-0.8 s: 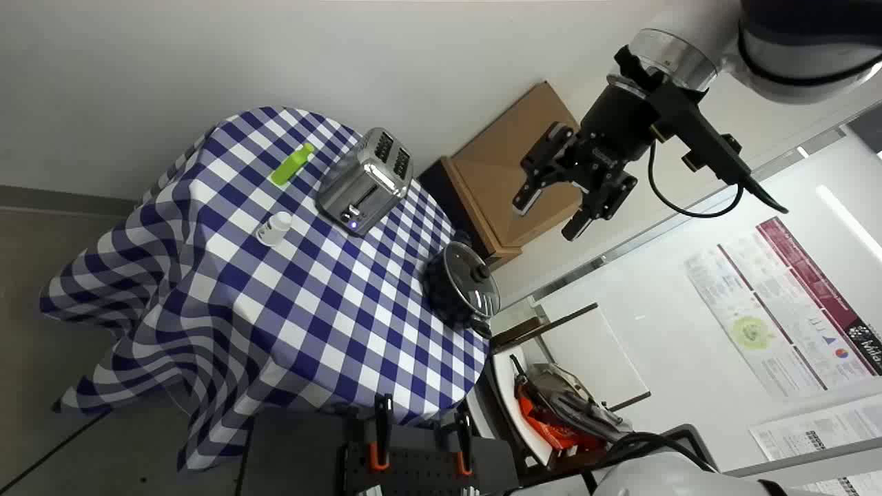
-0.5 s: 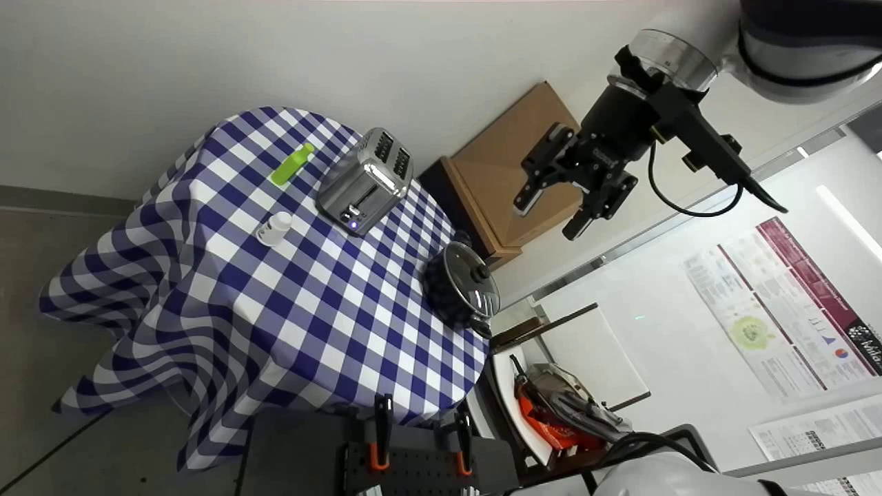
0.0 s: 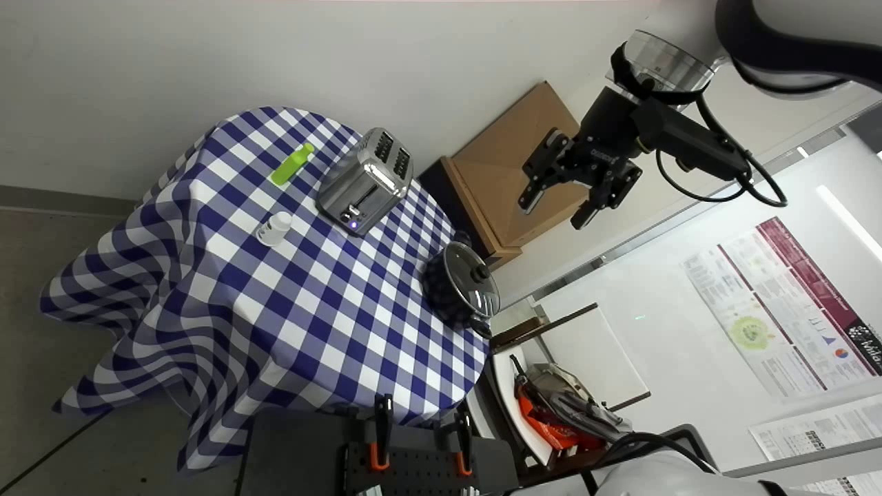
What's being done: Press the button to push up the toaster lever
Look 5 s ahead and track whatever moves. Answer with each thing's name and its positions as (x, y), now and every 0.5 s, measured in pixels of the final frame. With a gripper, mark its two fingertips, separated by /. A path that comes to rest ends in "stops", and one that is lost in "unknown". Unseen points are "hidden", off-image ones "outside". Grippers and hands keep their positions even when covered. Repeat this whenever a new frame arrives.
gripper: (574, 223)/(525, 209) (533, 234)/(489, 213) (502, 263)/(462, 245) (480, 264)/(443, 250) (454, 260)/(421, 249) (423, 251)/(390, 240) (401, 247)/(367, 238) (388, 248)/(355, 239) (388, 244)/(355, 234) stops

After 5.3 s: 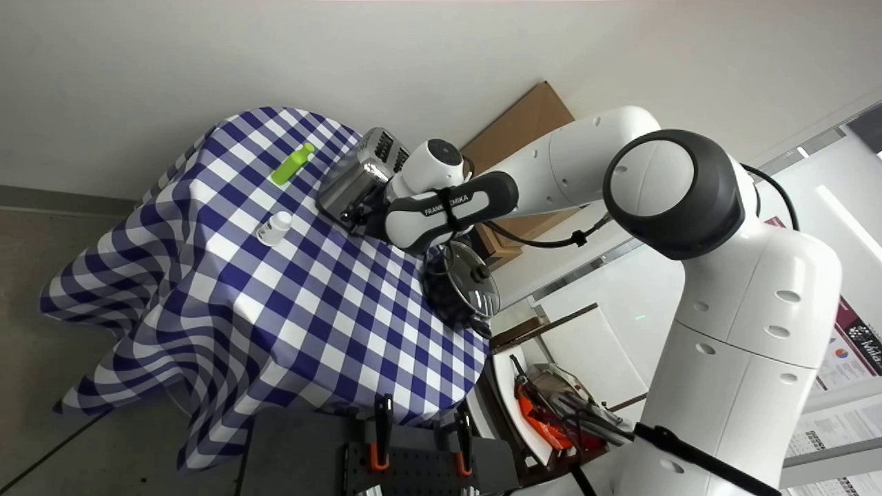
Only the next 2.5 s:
toaster lever: (354, 211) (355, 208) (371, 190) stops
gripper: (386, 241)/(354, 230) (389, 237)/(357, 224) (387, 238)/(356, 223) (386, 252)/(355, 238) (432, 255)/(398, 239) (483, 256)/(448, 239)

